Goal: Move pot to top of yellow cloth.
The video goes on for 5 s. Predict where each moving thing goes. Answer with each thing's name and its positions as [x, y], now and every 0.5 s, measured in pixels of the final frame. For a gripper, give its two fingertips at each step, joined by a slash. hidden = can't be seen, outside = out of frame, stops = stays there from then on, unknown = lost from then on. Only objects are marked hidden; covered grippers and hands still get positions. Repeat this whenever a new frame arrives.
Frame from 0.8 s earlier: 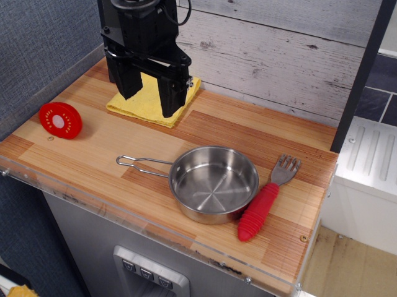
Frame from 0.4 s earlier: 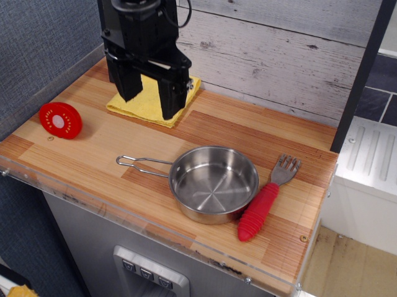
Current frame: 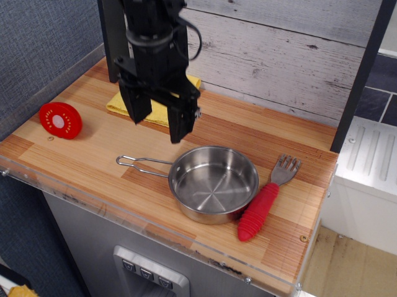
steel pot with wire handle: [210, 184] [210, 184] [210, 184] [210, 184] [215, 180] [234, 162] [219, 82] [180, 37] [150, 43] [148, 64] [150, 75]
red-handled fork: [268, 197] [268, 197] [268, 197] [268, 197] [269, 198] [279, 206] [282, 209] stops
black robot gripper: [140, 122]/[177, 142] [151, 147]/[185, 167] [160, 148]/[193, 168] [172, 154]/[192, 168] [180, 157]/[190, 165] [201, 138]/[208, 143] [182, 63]/[188, 68] [143, 19]/[150, 24] [116, 24]/[123, 29] [116, 46]/[123, 51] [117, 59]/[124, 64]

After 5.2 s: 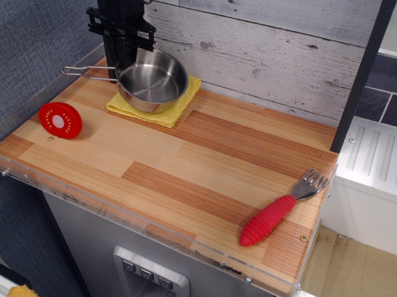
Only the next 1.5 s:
steel pot with wire handle: [150, 80] [149, 89] stops
black robot gripper: [117, 64]/[124, 69] [112, 66]/[133, 71] [114, 49]/[152, 58] [142, 59]/[187, 68]

